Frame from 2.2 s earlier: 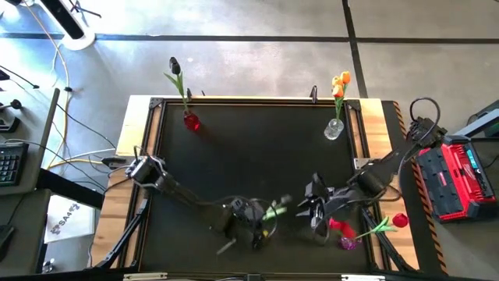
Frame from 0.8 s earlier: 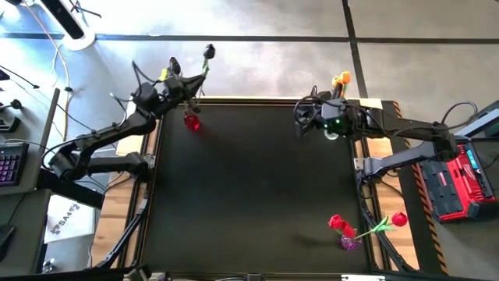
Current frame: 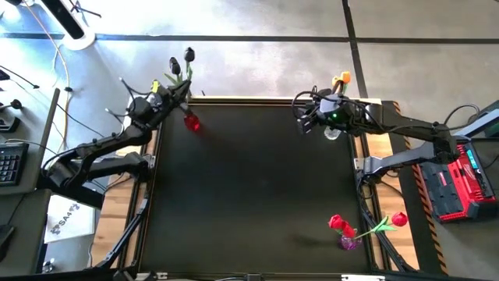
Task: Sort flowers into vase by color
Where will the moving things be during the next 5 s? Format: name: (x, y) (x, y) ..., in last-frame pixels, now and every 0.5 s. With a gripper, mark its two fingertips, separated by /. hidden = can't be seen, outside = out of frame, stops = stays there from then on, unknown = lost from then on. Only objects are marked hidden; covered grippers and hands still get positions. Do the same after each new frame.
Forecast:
black tulip: (189, 79) (184, 84) (187, 88) (189, 89) (194, 94) stops
black tulip: (179, 87) (185, 98) (186, 99) (185, 99) (187, 99) stops
black tulip: (182, 91) (192, 108) stops
left gripper: (189, 80)/(191, 82) (183, 85)/(186, 87) (186, 88)/(189, 91) (189, 86)/(194, 90) (196, 84)/(202, 89) (213, 97)/(216, 101) (233, 123)/(233, 124) (235, 131)/(235, 133) (230, 137)/(230, 138) (225, 143)/(225, 145) (218, 146)/(218, 148)
right gripper: (297, 119)/(299, 111) (298, 117)/(301, 108) (298, 117)/(301, 108) (297, 118)/(299, 112) (295, 118)/(296, 115) (296, 126)/(297, 124) (304, 141)/(304, 139) (313, 144)/(313, 142) (318, 143)/(318, 141) (315, 149)/(315, 147) (314, 153)/(314, 151)

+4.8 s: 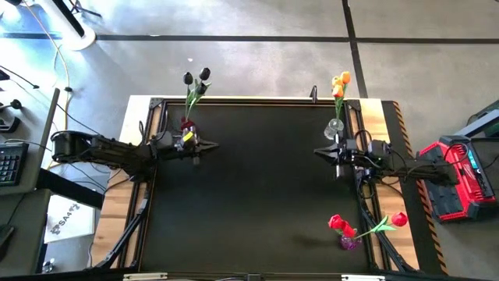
left gripper: (219, 144)/(219, 146) (216, 147)/(216, 149) (211, 142)/(211, 144) (207, 137)/(207, 138) (204, 137)/(204, 139) (200, 140)/(200, 141) (198, 143)/(198, 145) (197, 143)/(197, 145) (198, 146)/(198, 148) stops

